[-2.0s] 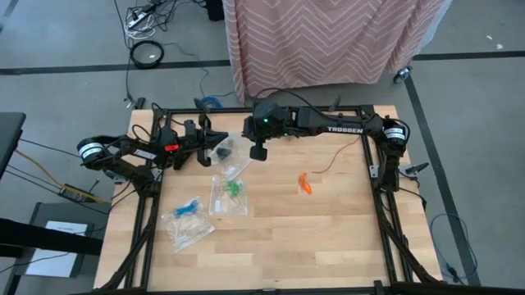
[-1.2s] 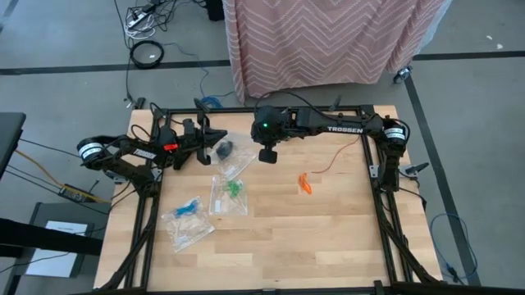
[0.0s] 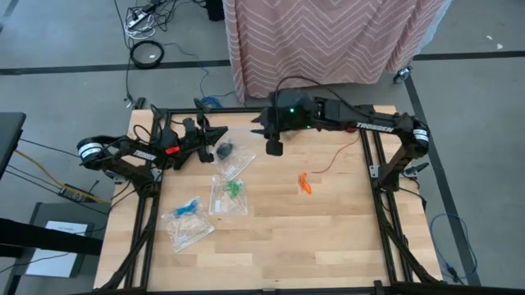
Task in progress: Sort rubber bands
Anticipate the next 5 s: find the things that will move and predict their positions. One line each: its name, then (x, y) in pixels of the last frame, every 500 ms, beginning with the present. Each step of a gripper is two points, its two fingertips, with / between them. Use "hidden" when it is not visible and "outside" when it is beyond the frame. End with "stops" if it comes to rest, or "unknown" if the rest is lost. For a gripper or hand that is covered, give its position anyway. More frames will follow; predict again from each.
robot's right gripper: (252, 131)/(252, 124) (248, 146)/(247, 139) (249, 138)/(249, 131) (247, 140)/(247, 133) (246, 145)/(246, 138) (249, 143)/(249, 137) (247, 141)/(248, 135) (248, 142)/(248, 136) (247, 138)/(247, 132) (246, 141)/(246, 134) (247, 144)/(246, 138)

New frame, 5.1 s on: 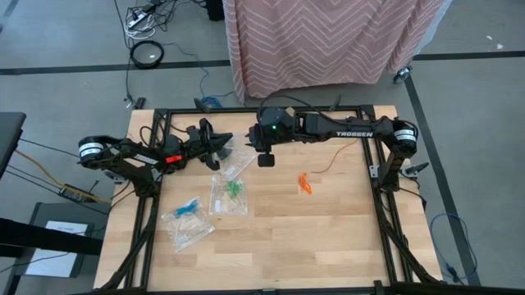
empty clear plastic zip bag: (249, 145) (249, 144) (248, 145) (248, 144) (249, 143) (247, 148) (243, 159) (235, 168) (243, 153) (249, 147) (254, 143)
robot's right gripper: (246, 144)/(246, 137) (246, 140)/(246, 133) (245, 142)/(245, 136) (246, 139)/(246, 132) (247, 136)/(247, 129) (246, 141)/(246, 135) (247, 149)/(247, 143) (247, 158)/(246, 154) (245, 157)/(245, 155) (248, 149)/(248, 149) (246, 138)/(246, 138)

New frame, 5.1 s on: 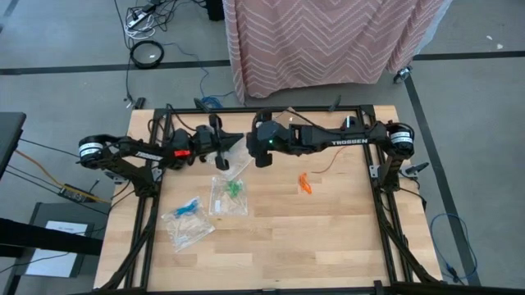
empty clear plastic zip bag: (255, 141) (253, 138) (251, 136) (249, 134) (256, 138) (257, 139) (254, 143) (251, 147) stops
robot's left gripper: (243, 136)/(243, 136) (246, 134)/(246, 135) (247, 134)/(247, 134) (246, 130)/(246, 130) (245, 130)/(245, 130) (247, 135)/(247, 135) (229, 133)/(229, 133) (230, 143)/(230, 143) stops
robot's right gripper: (248, 135)/(248, 135) (256, 120)/(256, 120) (252, 116)/(252, 116) (258, 124)/(258, 117) (255, 144)/(254, 133) (253, 140)/(253, 129) (257, 158)/(255, 148) (242, 156)/(242, 145) (240, 154)/(240, 143) stops

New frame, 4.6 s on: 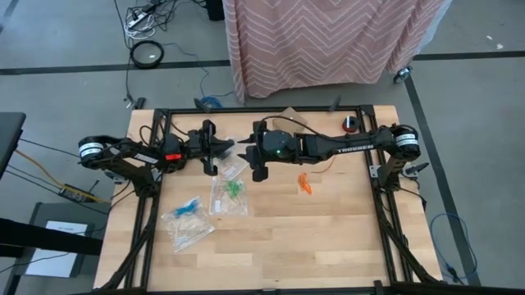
robot's right gripper: (238, 154)/(238, 143) (241, 150)/(241, 140) (244, 150)/(244, 139) (243, 147)/(243, 137) (250, 154)/(250, 144) (244, 150)/(244, 140) (243, 151)/(243, 141) (243, 153)/(243, 143) (244, 152)/(244, 142) (244, 158)/(244, 147) (242, 164)/(242, 154)

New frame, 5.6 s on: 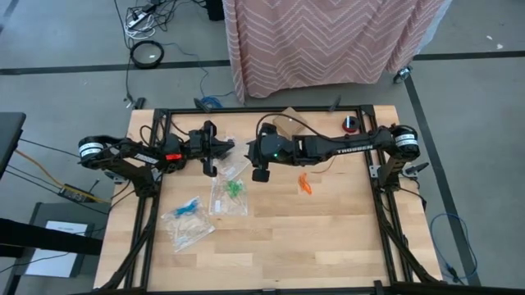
robot's right gripper: (245, 155)/(247, 145) (245, 161)/(245, 150) (245, 153)/(246, 143) (244, 155)/(245, 145) (243, 159)/(244, 148) (243, 153)/(245, 143) (243, 149)/(245, 139) (241, 160)/(241, 149) (257, 142)/(260, 133) (273, 137)/(275, 128) (286, 147)/(288, 138)

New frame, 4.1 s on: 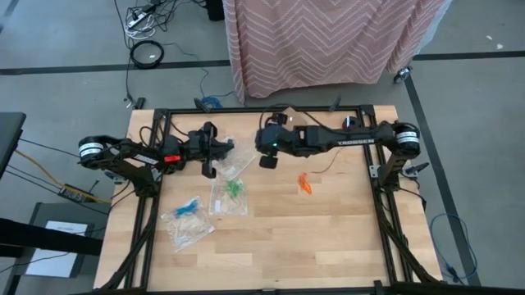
empty clear plastic zip bag: (253, 147) (256, 149) (258, 152) (261, 153) (262, 154) (263, 155) (263, 155) (263, 154) (266, 156) (269, 160) (272, 168)
robot's left gripper: (234, 146)/(234, 146) (234, 147)/(234, 147) (236, 142)/(236, 142) (240, 147)/(240, 147) (241, 146)/(241, 146) (241, 144)/(241, 144) (241, 144)/(241, 144) (241, 145)/(241, 145) (248, 151)/(248, 151) (259, 157)/(259, 157) (267, 150)/(267, 150)
robot's right gripper: (258, 142)/(261, 132) (277, 135)/(280, 126) (286, 146)/(287, 137) (283, 148)/(284, 139) (283, 160)/(283, 152) (286, 155)/(286, 146) (284, 149)/(285, 140) (283, 144)/(283, 143) (282, 149)/(282, 149) (281, 158)/(281, 158) (282, 170)/(282, 170)

